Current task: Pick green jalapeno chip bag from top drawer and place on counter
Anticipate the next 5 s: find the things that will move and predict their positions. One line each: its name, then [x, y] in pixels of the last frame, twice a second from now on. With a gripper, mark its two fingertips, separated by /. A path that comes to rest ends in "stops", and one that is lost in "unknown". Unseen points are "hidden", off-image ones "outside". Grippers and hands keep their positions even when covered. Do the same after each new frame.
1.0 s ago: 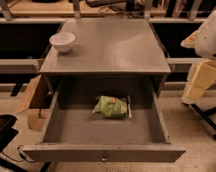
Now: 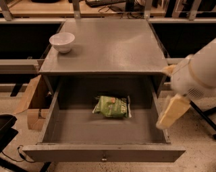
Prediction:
green jalapeno chip bag: [112, 106] [112, 106] [112, 106] [112, 106] [112, 106] [112, 107] [112, 108] [120, 111] [132, 106] [144, 80] [150, 47]
robot gripper: [159, 127]/[163, 70] [135, 141]/[139, 94] [122, 138]/[129, 97] [119, 135]/[127, 96] [112, 125]/[121, 91] [106, 118]/[113, 95] [107, 114]/[111, 100] [115, 115]/[117, 102] [128, 110]/[129, 97] [139, 85]/[141, 71] [144, 52]/[146, 39]

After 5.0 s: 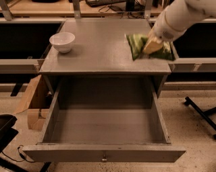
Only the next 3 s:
green jalapeno chip bag: [150, 47] [140, 26] [122, 38] [121, 40] stops
robot gripper: [144, 52]/[146, 39] [133, 31]/[136, 20] [117, 42]/[119, 32] [116, 45]/[119, 32] [115, 48]/[120, 33] [121, 49]/[128, 23] [139, 36]/[146, 3]

